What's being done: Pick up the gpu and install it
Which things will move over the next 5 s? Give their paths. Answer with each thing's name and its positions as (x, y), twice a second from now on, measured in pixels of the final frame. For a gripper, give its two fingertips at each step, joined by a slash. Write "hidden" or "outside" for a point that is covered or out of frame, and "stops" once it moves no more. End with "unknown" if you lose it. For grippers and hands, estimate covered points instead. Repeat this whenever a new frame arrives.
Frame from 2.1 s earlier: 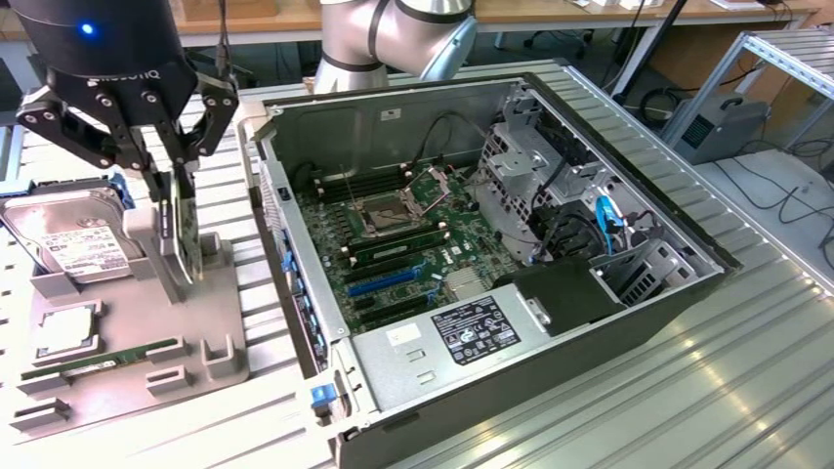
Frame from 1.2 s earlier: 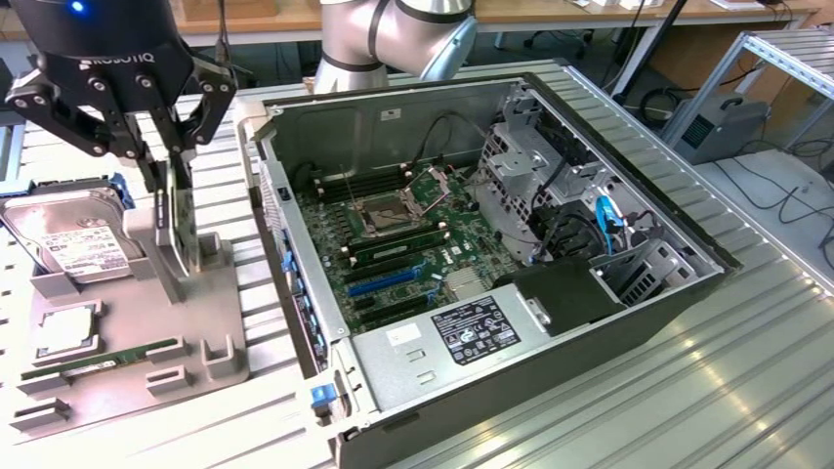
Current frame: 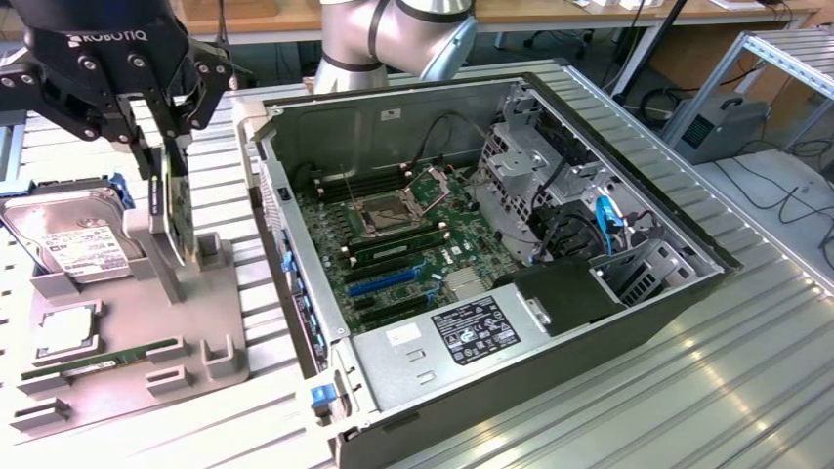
graphics card: (168, 201) (166, 192) (163, 185) (163, 185) (168, 184) (177, 182) (183, 181) (188, 181) (194, 180) (200, 179) (205, 177)
gripper: (178, 168)/(155, 171) (176, 161)/(152, 164) (174, 155)/(150, 158) (174, 155)/(150, 158) (179, 154)/(155, 157) (187, 153)/(163, 156) (194, 152)/(171, 155) (201, 151)/(178, 154) (207, 150)/(184, 153) (211, 149)/(188, 152) (215, 149)/(192, 152)

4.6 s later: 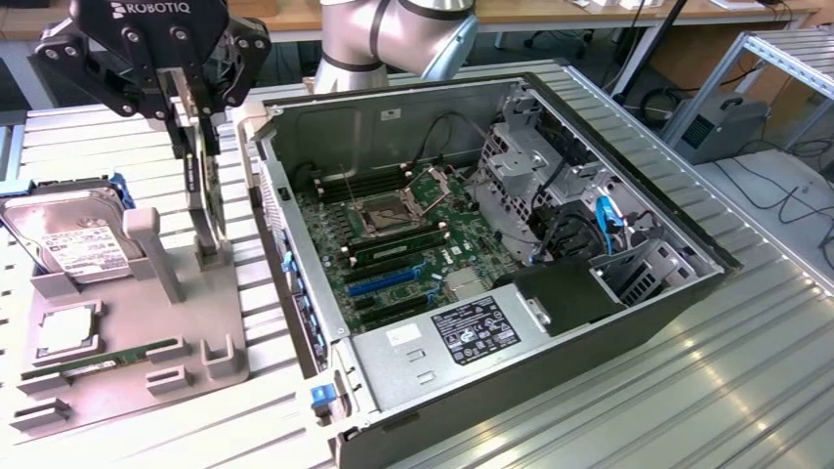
graphics card: (201, 179) (206, 177) (212, 176) (215, 175) (218, 175) (220, 174) (224, 173) (228, 172) (229, 172) (233, 171) (236, 170)
gripper: (211, 149)/(189, 152) (216, 149)/(193, 152) (220, 148)/(197, 151) (223, 148)/(201, 150) (226, 147)/(203, 150) (228, 147)/(206, 149) (233, 146)/(210, 149) (236, 146)/(214, 148) (239, 145)/(217, 148) stops

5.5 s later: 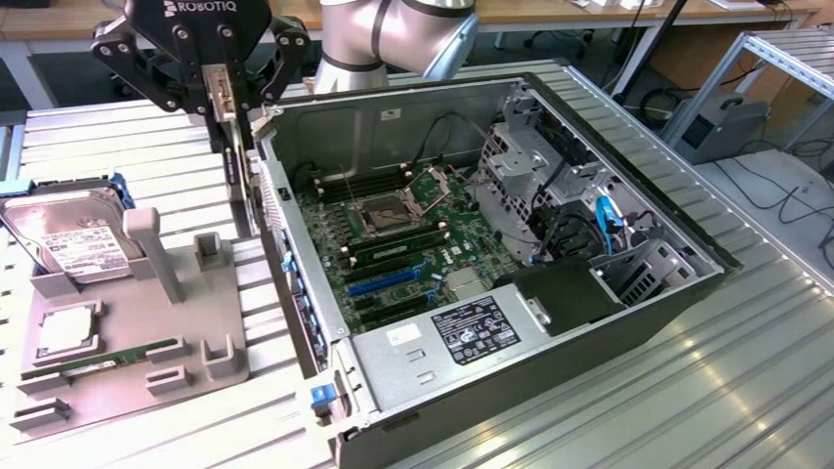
graphics card: (240, 169) (241, 169) (243, 169) (245, 168) (247, 168) (249, 168) (251, 167) (252, 167) stops
gripper: (245, 144)/(223, 147) (247, 144)/(225, 147) (249, 144)/(228, 146) (251, 143)/(230, 146) (253, 143)/(232, 146) (255, 143)/(233, 145) (256, 142)/(235, 145) (258, 142)/(236, 145) (260, 142)/(239, 144) stops

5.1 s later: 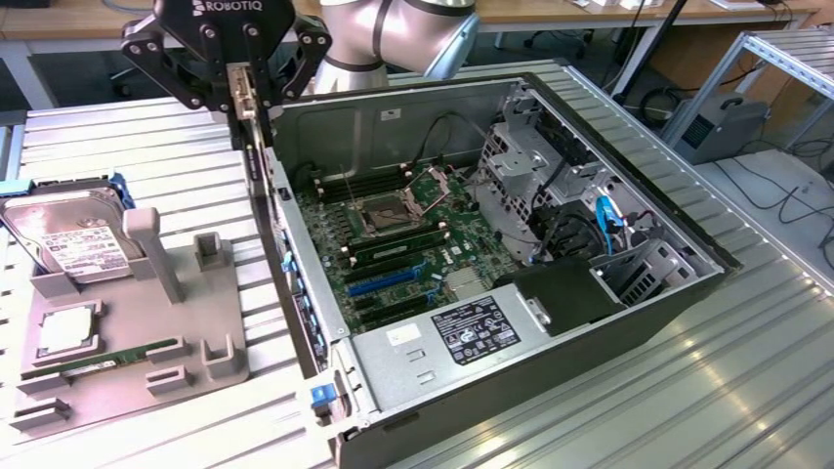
graphics card: (258, 167) (260, 166) (261, 165) (263, 165) (265, 165) (267, 165) (269, 165) (272, 165) (278, 165) (283, 165) (288, 165)
gripper: (265, 141)/(243, 144) (266, 141)/(245, 144) (267, 141)/(246, 144) (269, 141)/(248, 144) (270, 142)/(249, 144) (272, 142)/(251, 144) (274, 142)/(253, 145) (278, 143)/(258, 145) (282, 143)/(262, 146) (287, 143)/(267, 145) (292, 143)/(272, 145)

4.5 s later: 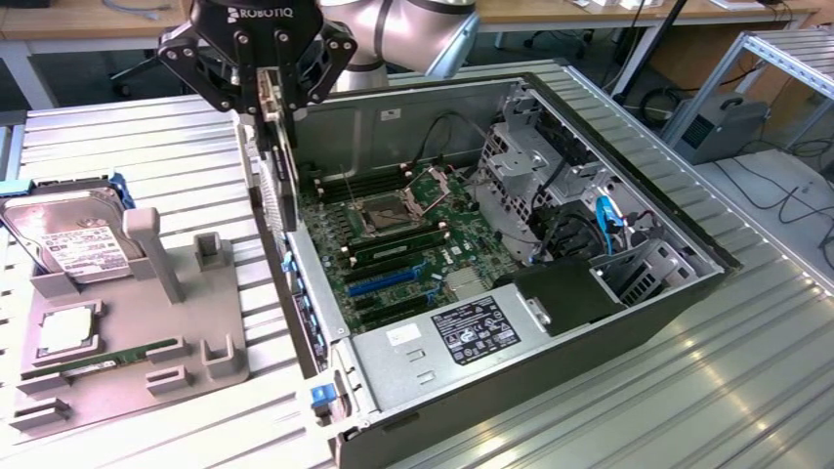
graphics card: (283, 165) (288, 165) (293, 166) (298, 166) (303, 167) (306, 167) (309, 168) (312, 168) (315, 169) stops
gripper: (287, 143)/(267, 145) (292, 143)/(272, 145) (297, 143)/(277, 146) (302, 144)/(282, 146) (305, 144)/(286, 147) (308, 145)/(289, 147) (312, 145)/(292, 147) (315, 145)/(296, 148) (318, 146)/(299, 148) (322, 146)/(303, 149) (324, 146)/(306, 149)

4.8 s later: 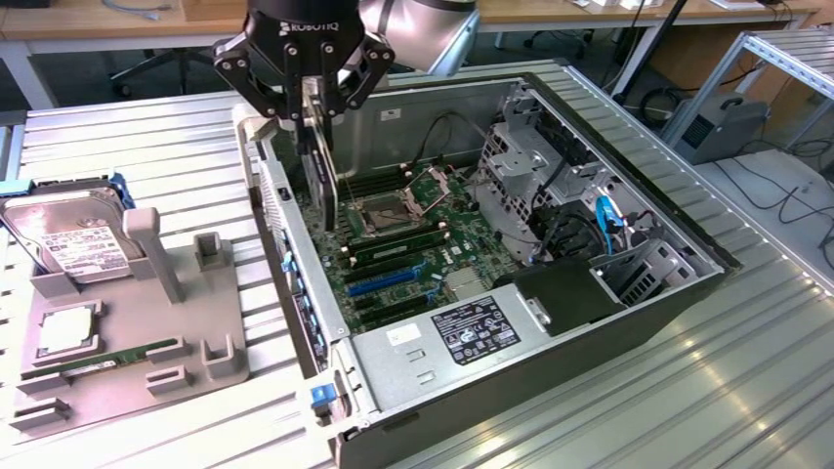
graphics card: (321, 169) (324, 170) (327, 171) (330, 171) (332, 172) (335, 173) (337, 175) (340, 176) (348, 178) (356, 180) (360, 181)
gripper: (323, 146)/(305, 149) (326, 147)/(308, 149) (329, 147)/(311, 149) (332, 147)/(314, 150) (334, 148)/(316, 150) (336, 149)/(318, 151) (337, 150)/(319, 152) (341, 152)/(323, 154) (350, 154)/(333, 157) (358, 156)/(341, 158) (360, 156)/(343, 159)

